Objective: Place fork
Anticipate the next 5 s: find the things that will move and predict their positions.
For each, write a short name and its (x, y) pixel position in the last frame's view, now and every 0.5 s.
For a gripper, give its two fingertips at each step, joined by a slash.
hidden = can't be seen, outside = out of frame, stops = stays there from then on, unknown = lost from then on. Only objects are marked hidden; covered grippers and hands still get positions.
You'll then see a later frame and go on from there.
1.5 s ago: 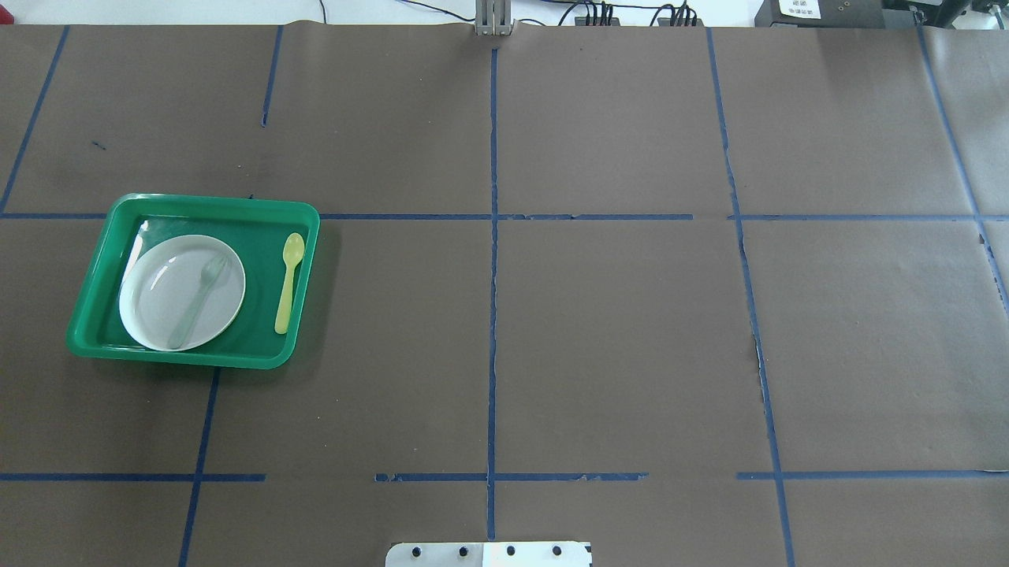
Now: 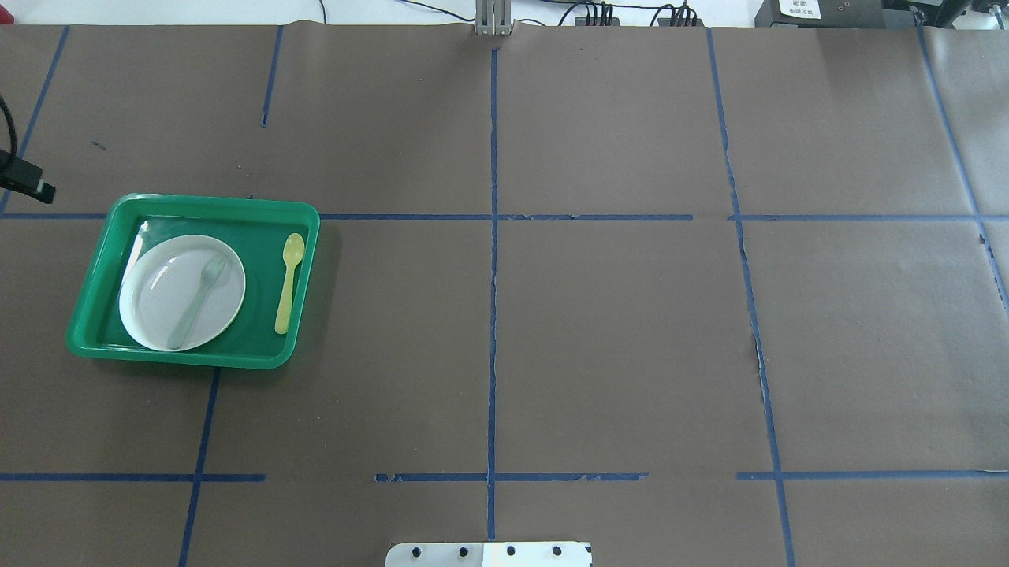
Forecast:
pale green plastic fork: (197, 301) (197, 301) (197, 301) (197, 301) (197, 301) (197, 301) (201, 302) (203, 300) (175, 286) (123, 277) (103, 284)
robot's left gripper: outside/(46, 196) (96, 237)/(154, 242) (156, 258)/(212, 264) (172, 269)/(223, 275) (182, 272)/(227, 278) (192, 276)/(232, 281) (203, 278)/(226, 281) (211, 276)/(226, 278) (192, 267)/(208, 269) (121, 254)/(138, 254) (103, 261)/(119, 261)

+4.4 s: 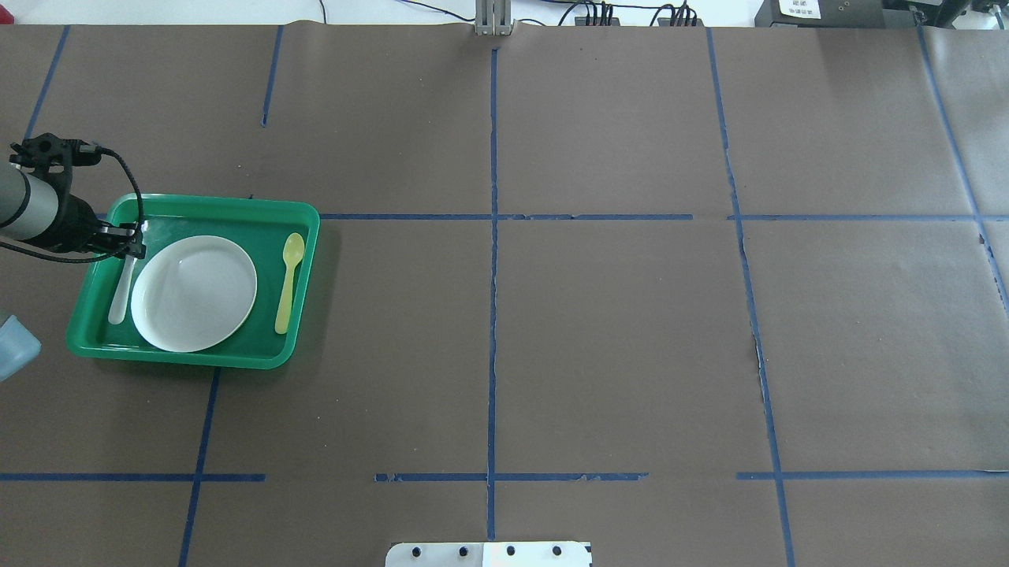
pale green plastic fork: (126, 276) (103, 284) (105, 285) (121, 287) stops
robot's left gripper: (127, 253)/(144, 253) (102, 261)/(119, 261) (106, 261)/(123, 261) (104, 260)/(130, 260) (82, 237)/(137, 239) outside/(44, 191) outside outside outside stops

